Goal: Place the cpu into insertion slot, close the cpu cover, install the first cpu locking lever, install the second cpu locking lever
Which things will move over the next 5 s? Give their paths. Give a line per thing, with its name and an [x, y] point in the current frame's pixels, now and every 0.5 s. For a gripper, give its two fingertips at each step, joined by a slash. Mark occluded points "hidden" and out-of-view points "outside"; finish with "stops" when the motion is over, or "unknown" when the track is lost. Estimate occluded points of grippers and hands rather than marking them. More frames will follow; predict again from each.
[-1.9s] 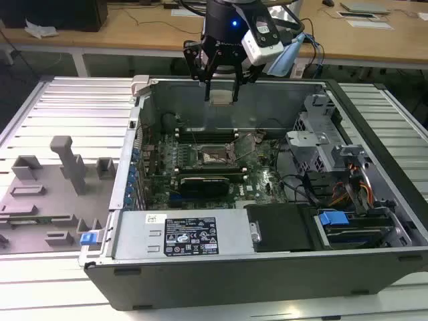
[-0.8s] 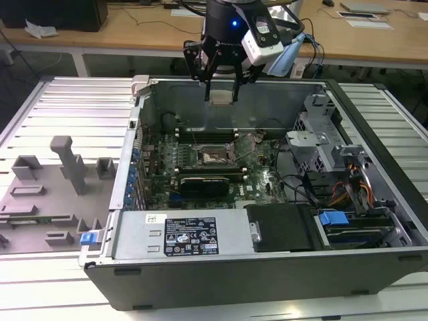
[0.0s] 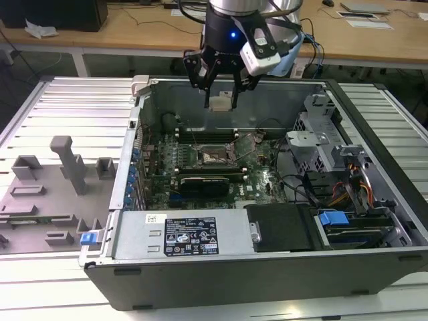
square silver CPU: [220, 104] [219, 109] [219, 114] [218, 119] [217, 124] [217, 129] [217, 132] stops
gripper: [232, 107]/[209, 106] [231, 112]/[208, 111] [230, 118]/[208, 117] [229, 122]/[207, 122] [229, 127]/[207, 126] [228, 131]/[207, 130] [228, 134]/[207, 133] [228, 136]/[208, 133] stops

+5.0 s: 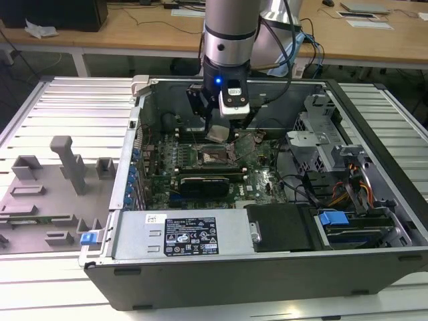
gripper: [230, 139]/[210, 132] [230, 140]/[211, 132] [230, 141]/[212, 132] [230, 142]/[214, 132] [230, 143]/[215, 132] [230, 143]/[216, 132] [230, 144]/[218, 132] [229, 145]/[219, 132] [229, 147]/[220, 133] [227, 149]/[222, 135] [224, 151]/[221, 137]

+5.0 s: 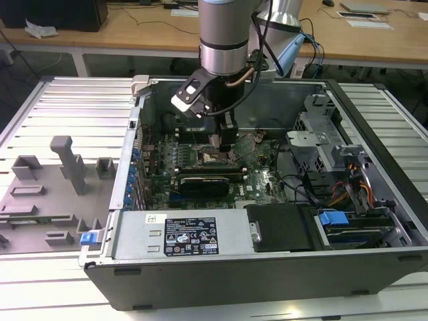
square silver CPU: [219, 141] [217, 142] [217, 143] [217, 143] [216, 145] [215, 146] [214, 147] [214, 148] stops
gripper: [224, 151]/[221, 137] [222, 151]/[219, 137] [221, 153]/[217, 138] [221, 153]/[217, 139] [220, 154]/[217, 140] [219, 156]/[217, 142] [217, 156]/[215, 142] [216, 157]/[214, 144] [216, 159]/[214, 145] stops

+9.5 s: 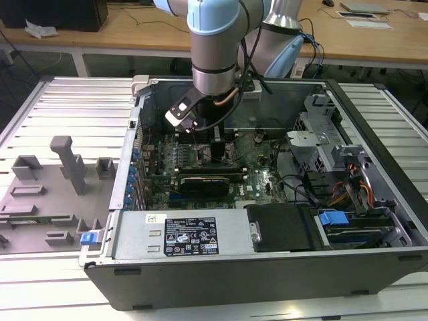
gripper: [216, 162]/[214, 146] [216, 162]/[214, 146] [216, 160]/[214, 148] [216, 157]/[215, 152] [215, 154]/[215, 154] [215, 155]/[215, 154] [215, 155]/[215, 155] [215, 156]/[215, 155] [216, 154]/[216, 154] [216, 150]/[216, 150] [217, 145]/[217, 145]

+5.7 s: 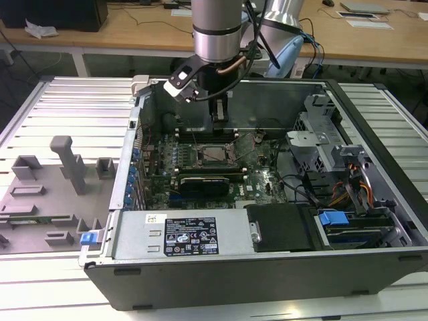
gripper: [218, 137]/[218, 137] [218, 136]/[218, 136] [218, 136]/[218, 136] [218, 136]/[218, 136] [220, 136]/[220, 136] [226, 136]/[226, 136] [239, 136]/[239, 136] [247, 136]/[247, 136] [256, 136]/[256, 136] [261, 138]/[261, 138] [263, 142]/[263, 141]

